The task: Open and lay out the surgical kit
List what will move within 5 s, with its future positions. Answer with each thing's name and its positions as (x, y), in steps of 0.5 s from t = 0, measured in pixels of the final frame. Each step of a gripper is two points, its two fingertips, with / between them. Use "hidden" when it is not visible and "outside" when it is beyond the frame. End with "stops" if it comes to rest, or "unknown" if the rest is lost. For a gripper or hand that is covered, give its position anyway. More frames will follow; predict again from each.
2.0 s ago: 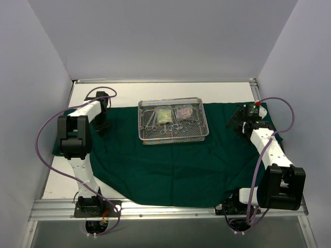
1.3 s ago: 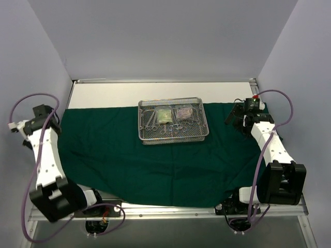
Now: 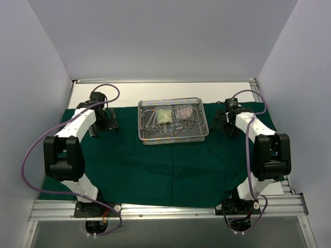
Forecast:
dark green surgical drape: (163, 155) (163, 155) (163, 154) (163, 149) (163, 130) (163, 123) (163, 125) (163, 125) (164, 125) (167, 126) (167, 126)
wire mesh instrument tray: (173, 121) (173, 121) (173, 121) (172, 118) (170, 104) (169, 98) stops
clear packet with pink contents: (185, 113) (185, 113) (185, 113) (184, 110) (182, 98) (181, 92) stops
clear packet with pale yellow contents: (164, 115) (164, 115) (164, 115) (164, 113) (162, 100) (161, 93) stops
left gripper: (94, 137)/(117, 128) (104, 139)/(119, 134) (111, 139)/(115, 137) (113, 132)/(116, 131) (113, 114)/(116, 113) (113, 109)/(117, 108) (96, 114)/(116, 105) (88, 132)/(111, 120) (88, 137)/(110, 125) stops
right gripper: (212, 129)/(233, 137) (214, 134)/(229, 139) (217, 135)/(224, 137) (217, 130)/(220, 131) (212, 115)/(216, 116) (211, 108)/(215, 110) (213, 111)/(228, 119) (230, 122)/(245, 135) (240, 133)/(250, 147) (255, 141)/(262, 150) (202, 128)/(219, 138)

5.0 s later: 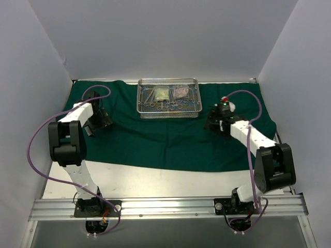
dark green surgical drape: (167, 126) (167, 128) (165, 131) stops
left gripper: (90, 136)/(112, 125) (90, 145)/(111, 136) (89, 155)/(109, 146) (86, 151)/(107, 139) (85, 140)/(108, 127) (88, 141)/(110, 128) (89, 141)/(111, 128) (89, 141)/(111, 128) (87, 139)/(109, 125) (82, 139)/(103, 126) (79, 147)/(97, 132)
right gripper: (205, 128)/(223, 137) (166, 132)/(172, 147) (153, 143)/(165, 160) (161, 144)/(172, 161) (224, 131)/(240, 142) (251, 135)/(260, 149) (257, 139)/(264, 149) (270, 151)/(274, 157) (243, 129)/(255, 142) (230, 130)/(245, 141) (231, 130)/(247, 142)

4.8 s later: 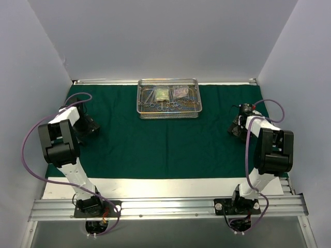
left gripper: (80, 144)/(99, 129) (77, 151)/(94, 137) (77, 147)/(96, 130) (80, 146)/(101, 131) (82, 152)/(101, 137) (94, 142)/(114, 130) (110, 126)/(130, 118) (125, 111)/(147, 106) (133, 109)/(146, 107) (138, 109)/(142, 109) (137, 105)/(140, 105)
right gripper: (229, 131)/(244, 142) (235, 129)/(250, 142) (227, 129)/(244, 142) (214, 137)/(231, 146) (211, 141)/(228, 150) (207, 133)/(224, 140) (201, 122)/(218, 128) (196, 110)/(212, 115) (197, 109)/(208, 112) (199, 110)/(203, 111) (198, 107)/(201, 108)

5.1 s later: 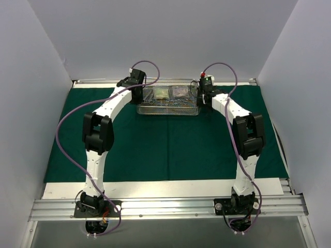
wire mesh instrument tray: (168, 97) (156, 100) (141, 103) (125, 107) (109, 110) (105, 112) (102, 114) stops
clear packet with pink contents: (180, 91) (169, 94) (154, 97) (140, 100) (125, 103) (123, 106) (121, 109) (120, 112) (119, 111) (120, 109) (120, 107)
clear packet with pale yellow contents: (161, 92) (149, 95) (134, 98) (120, 102) (105, 105) (103, 107) (102, 109) stops
left gripper: (136, 104)/(140, 103) (124, 108)/(128, 107) (108, 113)/(112, 112) (92, 118)/(96, 117) (76, 123)/(80, 122) (80, 119)/(90, 116) (85, 114)/(101, 109) (100, 116)/(120, 112) (118, 128)/(138, 128) (119, 121)/(139, 121) (120, 115)/(140, 114)
right gripper: (198, 106)/(201, 107) (186, 109)/(189, 110) (170, 113)/(173, 114) (155, 118)/(158, 119) (139, 122)/(142, 123) (140, 123)/(149, 123) (141, 123)/(156, 122) (153, 120)/(173, 119) (181, 120)/(202, 122) (185, 121)/(206, 123) (190, 122)/(211, 124)

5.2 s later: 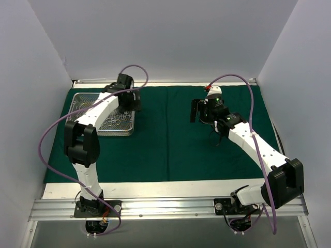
clear packet with pink contents: (120, 106) (120, 106) (120, 106) (120, 106) (118, 103) (121, 90) (141, 96) (161, 103) (167, 104) stops
left gripper: (120, 112)/(140, 110) (101, 103)/(116, 98) (107, 106)/(115, 103) (112, 107)/(115, 106) (111, 102)/(114, 100) (113, 89)/(116, 87) (133, 96)/(136, 94) (153, 104)/(155, 101) (153, 106)/(162, 101) (137, 104)/(151, 97) (116, 106)/(126, 101)
right gripper: (192, 122)/(213, 125) (192, 123)/(213, 125) (193, 124)/(213, 126) (193, 125)/(214, 128) (195, 125)/(215, 128) (197, 126)/(218, 130) (199, 129)/(220, 133) (201, 132)/(222, 136) (202, 133)/(222, 137) (201, 132)/(221, 136) (197, 131)/(218, 134)

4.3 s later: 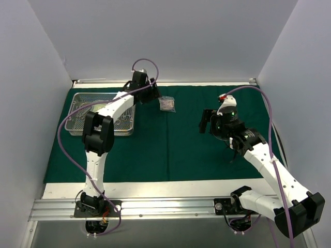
clear packet with pale yellow contents: (100, 109) (100, 109) (100, 109) (99, 109) (100, 109) (103, 93) (152, 90) (181, 93) (187, 95) (188, 97) (189, 101)
left gripper: (145, 103)/(159, 96) (123, 106)/(134, 100) (101, 108)/(109, 104) (93, 110)/(96, 108) (93, 110)/(96, 108) (96, 93)/(99, 90) (145, 91)/(147, 89) (175, 94)/(177, 92) (182, 96)/(184, 94) (183, 99)/(185, 96) (180, 109)/(185, 100)
right gripper: (202, 133)/(222, 137) (198, 132)/(219, 135) (195, 130)/(215, 133) (192, 129)/(213, 132) (191, 129)/(213, 132) (194, 130)/(215, 133) (198, 131)/(219, 135) (200, 133)/(220, 137) (200, 134)/(221, 139) stops

